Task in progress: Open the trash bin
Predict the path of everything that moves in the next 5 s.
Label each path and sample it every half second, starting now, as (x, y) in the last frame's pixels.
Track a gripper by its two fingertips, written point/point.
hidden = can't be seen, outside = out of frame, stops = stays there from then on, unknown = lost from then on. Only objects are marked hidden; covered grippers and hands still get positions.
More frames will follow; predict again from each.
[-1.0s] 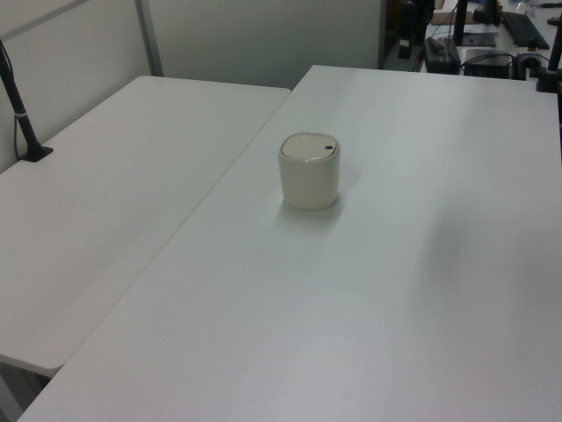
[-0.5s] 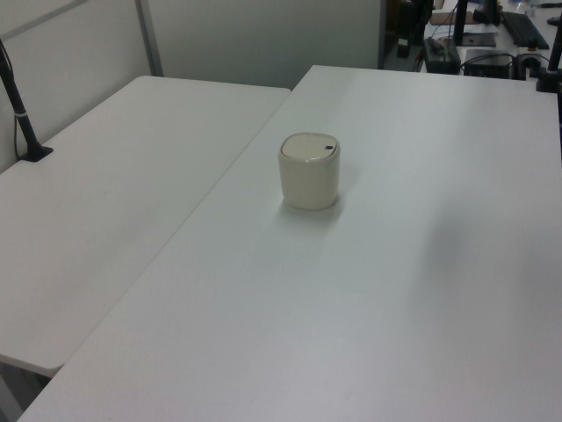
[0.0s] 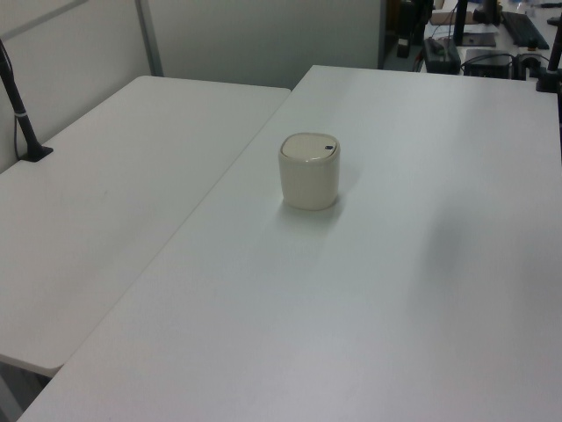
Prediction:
gripper: (415, 45)/(402, 58) (413, 45)/(404, 58) (401, 59)/(397, 67) (372, 77)/(371, 78) (352, 101)/(351, 102) (336, 124)/(335, 125) (325, 144)/(324, 144) (324, 144)/(323, 145) (340, 117)/(337, 118) (378, 88)/(355, 102) (413, 66)/(388, 79)

